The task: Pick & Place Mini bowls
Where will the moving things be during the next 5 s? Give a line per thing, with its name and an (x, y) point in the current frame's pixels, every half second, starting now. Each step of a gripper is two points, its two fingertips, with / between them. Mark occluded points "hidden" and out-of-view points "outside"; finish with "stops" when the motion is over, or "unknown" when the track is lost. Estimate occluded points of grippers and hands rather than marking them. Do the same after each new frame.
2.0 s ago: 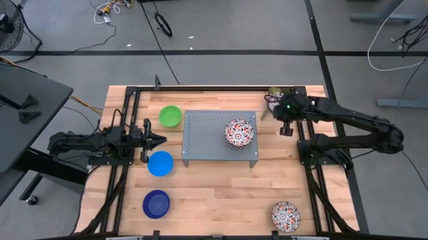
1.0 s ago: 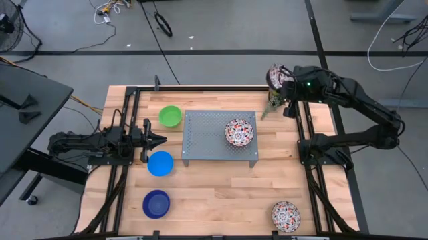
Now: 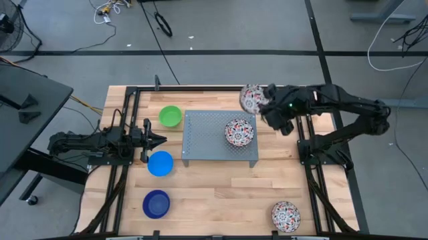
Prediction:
floral patterned mini bowl: (253, 99) (248, 111) (243, 122) (240, 129) stops
robot's right gripper: (260, 113)/(260, 113) (256, 129)/(256, 129) (254, 133)/(254, 133) (252, 139)/(252, 139) (251, 140)/(251, 140) (249, 141)/(249, 141) (248, 142)/(248, 142) (249, 141)/(249, 141) (250, 141)/(250, 141) (249, 142)/(248, 141) (249, 143)/(246, 139)

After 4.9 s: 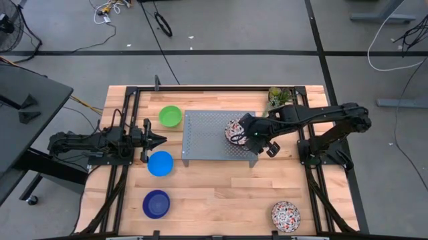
robot's right gripper: (249, 143)/(247, 140) (250, 141)/(247, 136) (243, 141)/(242, 138) (241, 139)/(241, 139) (243, 135)/(243, 135) (243, 139)/(243, 139) (243, 141)/(243, 141) (243, 142)/(243, 142) (241, 143)/(241, 143) stops

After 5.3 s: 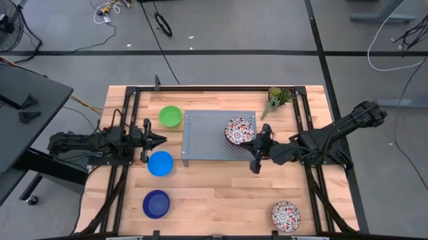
robot's right gripper: (240, 145)/(240, 145) (233, 133)/(233, 133) (226, 129)/(226, 129) (223, 131)/(223, 131) (224, 131)/(224, 131) (224, 132)/(224, 132) (224, 132)/(224, 132) (231, 146)/(231, 146) (256, 179)/(256, 179) (278, 200)/(278, 200) (289, 213)/(288, 212)

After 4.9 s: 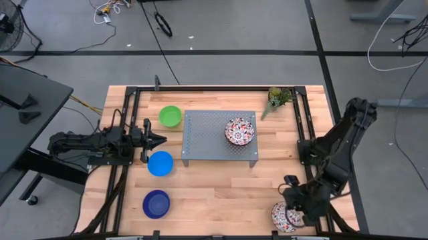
floral patterned mini bowl: (286, 217) (286, 217) (286, 217) (286, 217) (286, 217) (286, 219) (282, 218) (279, 216) (272, 213) (264, 206) (253, 193)
robot's right gripper: (287, 211)/(287, 210) (288, 214)/(288, 213) (290, 211)/(290, 203) (289, 207)/(290, 199) (288, 207)/(288, 204) (287, 207)/(287, 207) (286, 208)/(286, 208) (281, 204)/(281, 204) (275, 201)/(275, 201) (270, 196)/(270, 196) (260, 186)/(260, 186)

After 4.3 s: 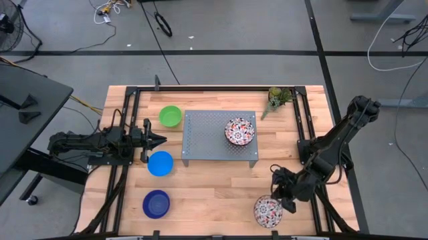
floral patterned mini bowl: (268, 211) (258, 199) (247, 186) (242, 170) (242, 152) (242, 134) (241, 128) stops
robot's right gripper: (272, 199)/(272, 199) (264, 190)/(264, 190) (253, 175)/(253, 175) (247, 152)/(247, 152) (250, 132)/(250, 132) (252, 124)/(252, 124) (253, 119)/(253, 119) stops

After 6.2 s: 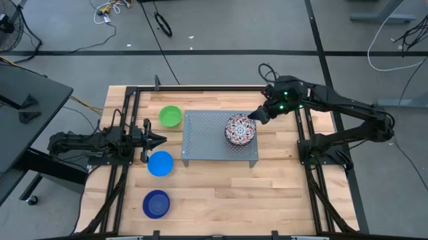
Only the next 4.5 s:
robot's right gripper: (248, 117)/(251, 115) (245, 108)/(246, 104) (244, 112)/(244, 111) (241, 119)/(241, 119) (243, 116)/(243, 116) (249, 123)/(249, 123) (248, 127)/(248, 127) (259, 126)/(259, 126) (263, 132)/(263, 132) (271, 135)/(271, 135)

